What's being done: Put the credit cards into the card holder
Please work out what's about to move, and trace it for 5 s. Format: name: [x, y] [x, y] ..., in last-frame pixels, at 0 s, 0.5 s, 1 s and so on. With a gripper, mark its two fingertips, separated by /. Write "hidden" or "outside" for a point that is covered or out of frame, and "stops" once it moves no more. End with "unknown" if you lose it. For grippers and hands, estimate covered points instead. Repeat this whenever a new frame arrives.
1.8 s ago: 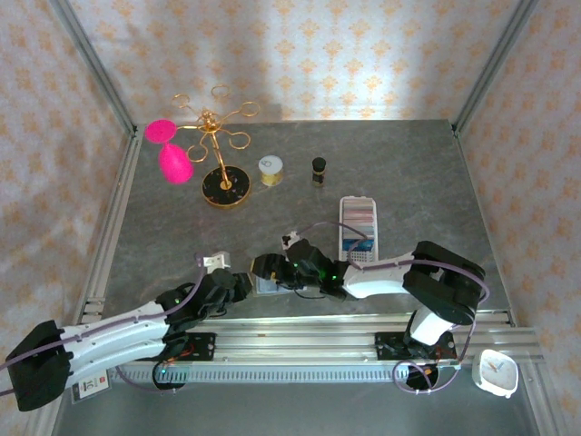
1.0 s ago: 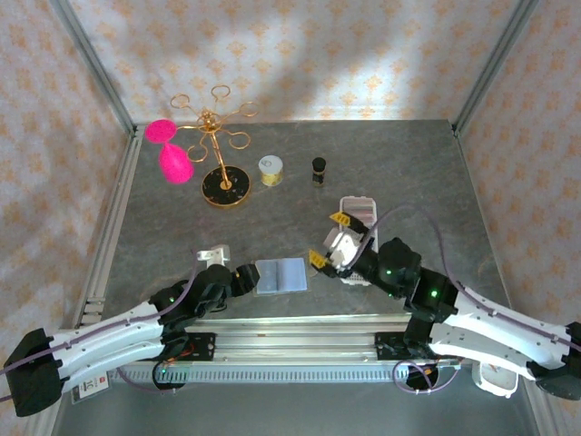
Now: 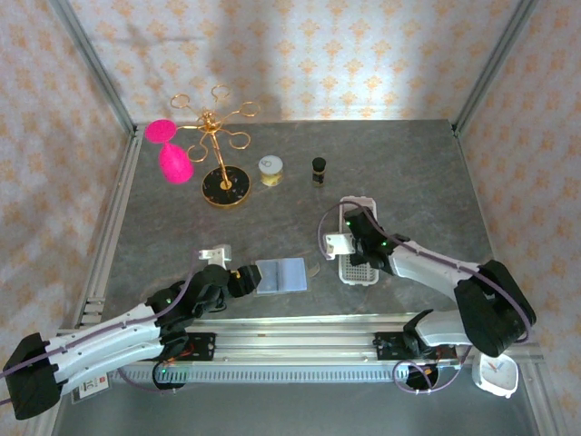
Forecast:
blue credit card: hidden hidden hidden hidden hidden [324, 234] [308, 254] [294, 268] [287, 269] stops
robot's left gripper: [241, 273]/[258, 269] [241, 275]/[258, 271] [241, 275]/[257, 272] [242, 276]/[257, 273] [240, 277]/[257, 274] [239, 276]/[263, 272] [248, 276]/[269, 274] [249, 278]/[265, 277] [254, 276]/[262, 276] stops
robot's right gripper: [356, 248]/[351, 218] [356, 239]/[353, 217] [357, 239]/[355, 228] [357, 235]/[357, 232] [357, 246]/[357, 246] [327, 231]/[327, 231] [313, 261]/[313, 261] [299, 266]/[299, 266] [293, 265]/[293, 265] [293, 263]/[293, 263] [289, 262]/[289, 262]

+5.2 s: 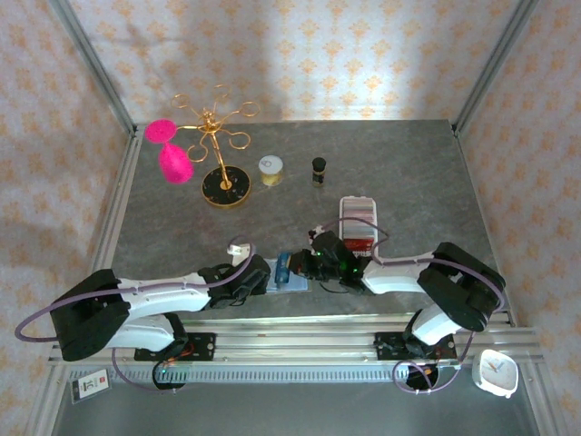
blue credit card: [283, 268] [284, 270] [283, 273] [282, 276] [281, 277] [281, 277] [280, 275] [282, 275] [278, 276] [271, 277] [269, 277]
robot's right gripper: [289, 263]/[289, 263] [291, 265]/[291, 265] [288, 269]/[288, 269] [288, 272]/[288, 272] [286, 273]/[286, 273] [284, 273]/[284, 273] [278, 270]/[283, 271] [284, 267]/[294, 269] [282, 271]/[285, 271] [278, 272]/[279, 272] [274, 273]/[275, 273]

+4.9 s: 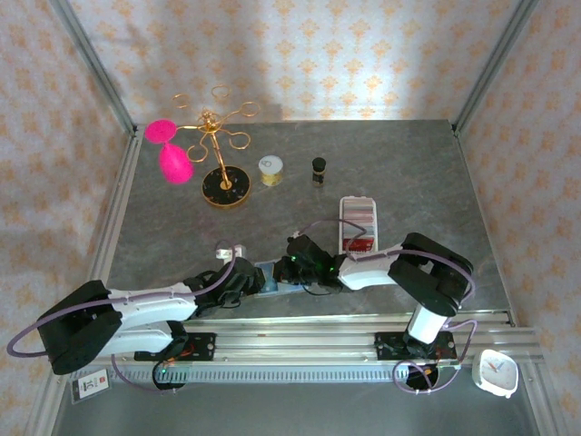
card holder with clear sleeves: [279, 277] [284, 275] [289, 274] [290, 275] stops
robot's left gripper: [254, 277]/[262, 275] [259, 275]/[263, 274] [265, 272]/[269, 271] [268, 273]/[271, 272] [267, 274]/[271, 273] [267, 275]/[270, 274] [265, 276]/[271, 275] [263, 277]/[273, 275] [241, 273]/[253, 268] [240, 272]/[255, 267] [245, 270]/[260, 266]
robot's right gripper: [274, 272]/[275, 272] [275, 269]/[281, 271] [298, 271]/[308, 273] [298, 274]/[309, 276] [296, 277]/[302, 278] [297, 275]/[301, 276] [299, 275]/[299, 275] [294, 273]/[295, 273] [271, 276]/[282, 278] [274, 248]/[295, 238] [331, 244]/[347, 212]

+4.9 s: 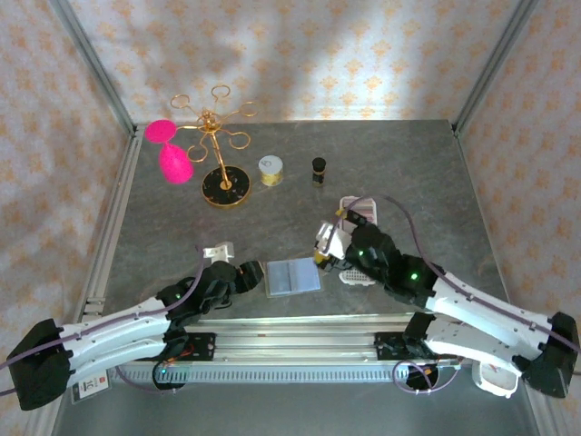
robot's left gripper: [244, 270]/[259, 265] [250, 270]/[264, 266] [252, 269]/[266, 266] [254, 270]/[266, 268] [255, 271]/[266, 268] [255, 271]/[266, 269] [256, 271]/[266, 268] [257, 271]/[265, 269] [257, 272]/[265, 270] [258, 272]/[266, 271] [255, 273]/[270, 271]
robot's right gripper: [319, 248]/[337, 215] [362, 249]/[365, 222] [356, 246]/[357, 220] [355, 245]/[355, 228] [356, 241]/[356, 230] [356, 248]/[356, 231] [356, 242]/[356, 231] [356, 240]/[356, 232] [357, 237]/[357, 232] [359, 235]/[359, 231] [353, 250]/[353, 250]

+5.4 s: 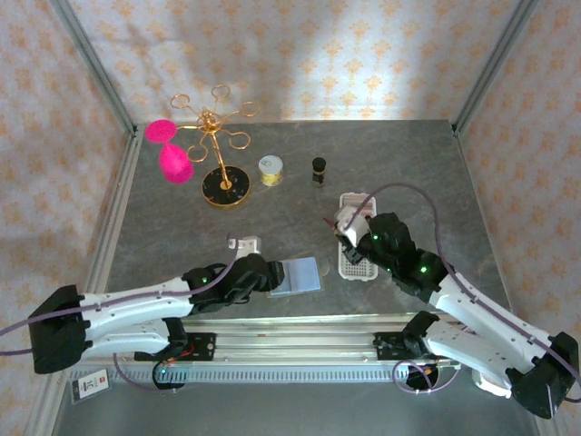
red credit card: [334, 227] [324, 250] [312, 261] [300, 272] [297, 271] [295, 267] [294, 269] [294, 274] [293, 277] stops
robot's left gripper: [260, 269]/[279, 267] [260, 275]/[282, 273] [265, 277]/[283, 275] [265, 280]/[276, 279] stops
robot's right gripper: [339, 228]/[339, 228] [328, 248]/[328, 248] [313, 264]/[313, 264] [304, 269]/[305, 269] [301, 269]/[301, 269] [300, 265]/[300, 265] [298, 266]/[298, 266] [299, 273]/[299, 273] [295, 277]/[296, 277] stops

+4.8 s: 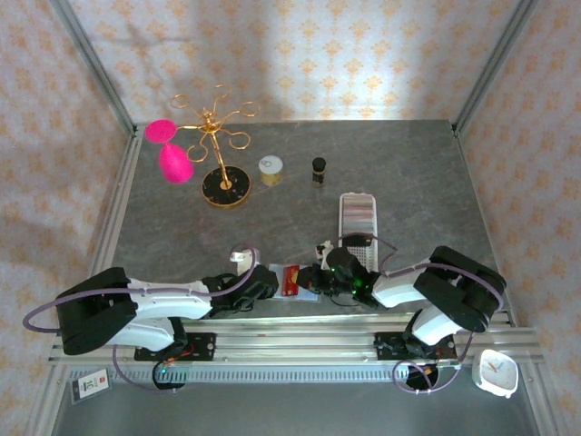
robot's right gripper: [294, 279]/[294, 279] [295, 279]/[295, 279] [290, 278]/[291, 278] [295, 273]/[302, 275] [290, 278]/[291, 278] [290, 276]/[294, 276] [302, 276]/[310, 277] [298, 279]/[306, 281] [299, 279]/[304, 280] [300, 277]/[300, 277] [285, 280]/[293, 282]

